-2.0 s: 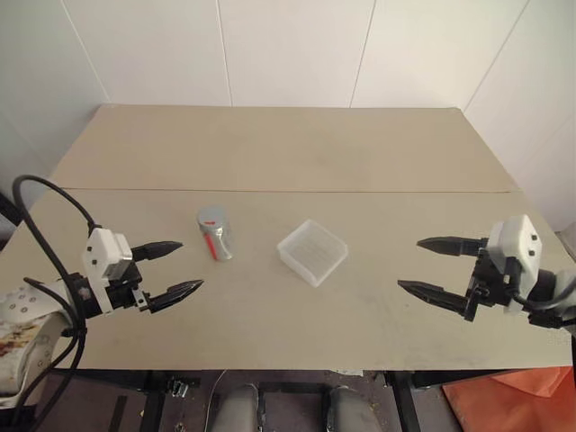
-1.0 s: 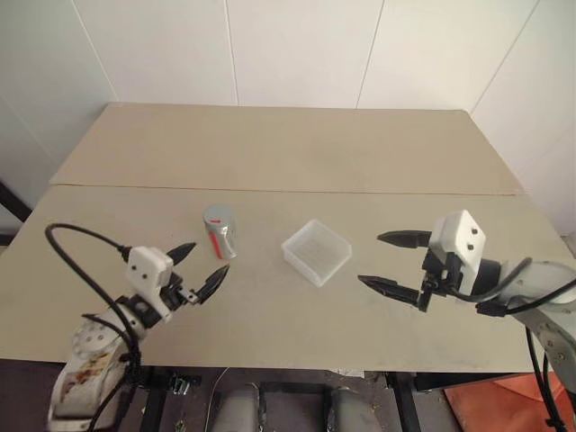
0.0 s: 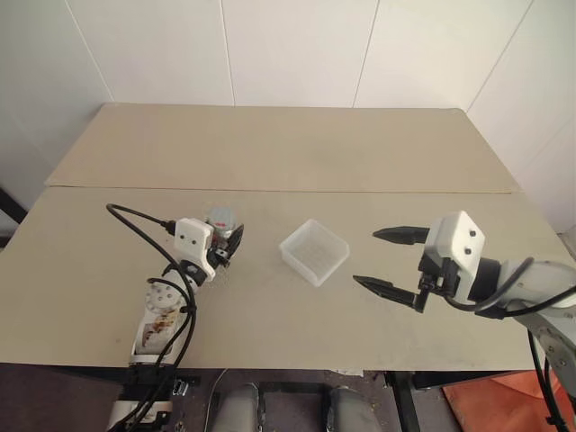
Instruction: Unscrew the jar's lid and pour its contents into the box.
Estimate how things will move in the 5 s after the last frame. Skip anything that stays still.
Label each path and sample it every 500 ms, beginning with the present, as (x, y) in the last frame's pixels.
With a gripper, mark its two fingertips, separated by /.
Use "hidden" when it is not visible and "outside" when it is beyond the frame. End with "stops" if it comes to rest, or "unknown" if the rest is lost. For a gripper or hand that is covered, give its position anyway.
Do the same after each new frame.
silver jar with red stripe: (222, 234) (240, 226) (266, 220) (283, 222) (283, 237) (273, 221) (274, 220) (268, 219) (252, 214) (274, 217) (254, 213)
round grey lid with red mark: (220, 218) (238, 204) (264, 192) (282, 195) (283, 210) (270, 193) (273, 193) (267, 192) (249, 187) (271, 190) (251, 186)
left gripper: (214, 217)/(243, 224) (237, 207)/(260, 219) (273, 201)/(289, 222) (289, 205)/(306, 227) (290, 220)/(304, 248) (281, 206)/(294, 230) (280, 204)/(295, 226) (275, 202)/(291, 223) (259, 197)/(275, 219) (279, 200)/(295, 220) (261, 195)/(277, 216)
right gripper: (373, 234)/(353, 276) (336, 195)/(317, 237) (289, 167)/(270, 204) (276, 173)/(260, 200) (260, 188)/(263, 223) (280, 175)/(277, 216) (261, 167)/(241, 205) (270, 168)/(248, 203) (320, 157)/(297, 185) (260, 161)/(243, 195) (283, 161)/(263, 194)

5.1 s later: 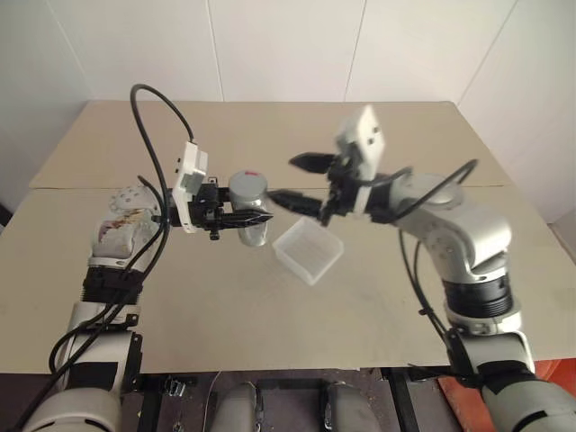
silver jar with red stripe: (250, 212) (259, 215) (265, 217) (259, 216) (262, 217) (263, 218) (258, 214) (258, 200) (270, 187) (313, 177) (311, 172)
round grey lid with red mark: (248, 185) (256, 188) (262, 190) (256, 189) (259, 190) (272, 181) (330, 163) (381, 267) (380, 271) (389, 274) (387, 273)
left gripper: (257, 194)/(274, 215) (265, 197)/(282, 219) (272, 200)/(287, 222) (266, 198)/(282, 220) (269, 199)/(284, 223) (270, 201)/(284, 225) (265, 197)/(280, 219) (265, 182)/(280, 202) (284, 171)/(290, 190) (326, 177)/(338, 182) (318, 168)/(333, 179)
right gripper: (288, 161)/(266, 193) (284, 163)/(263, 203) (271, 165)/(249, 201) (292, 167)/(270, 203) (273, 172)/(255, 205) (269, 165)/(254, 194) (331, 148)/(309, 170) (386, 250)/(362, 262) (381, 224)/(353, 246) (364, 215)/(341, 243) (363, 208)/(340, 234)

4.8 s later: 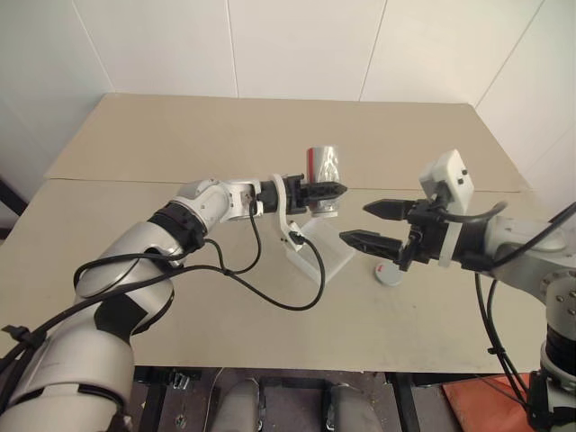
silver jar with red stripe: (323, 181) (292, 158) (302, 177) (311, 196) (322, 195) (276, 168) (273, 157) (309, 155) (322, 190) (289, 174) (260, 198)
left gripper: (336, 185)/(347, 189) (292, 142)/(311, 165) (308, 168)/(324, 183) (324, 194)/(337, 202) (335, 195)/(346, 202) (285, 156)/(293, 168) (277, 147)/(295, 159) (322, 154)/(335, 159) (333, 192)/(344, 199) (295, 161)/(305, 173) (256, 181)/(278, 195)
right gripper: (363, 208)/(339, 235) (364, 207)/(340, 233) (364, 202)/(339, 228) (364, 196)/(337, 223) (365, 193)/(337, 220) (364, 195)/(337, 222) (362, 196)/(335, 223) (360, 196)/(333, 225) (370, 182)/(341, 209) (373, 181)/(344, 205) (367, 182)/(340, 204)

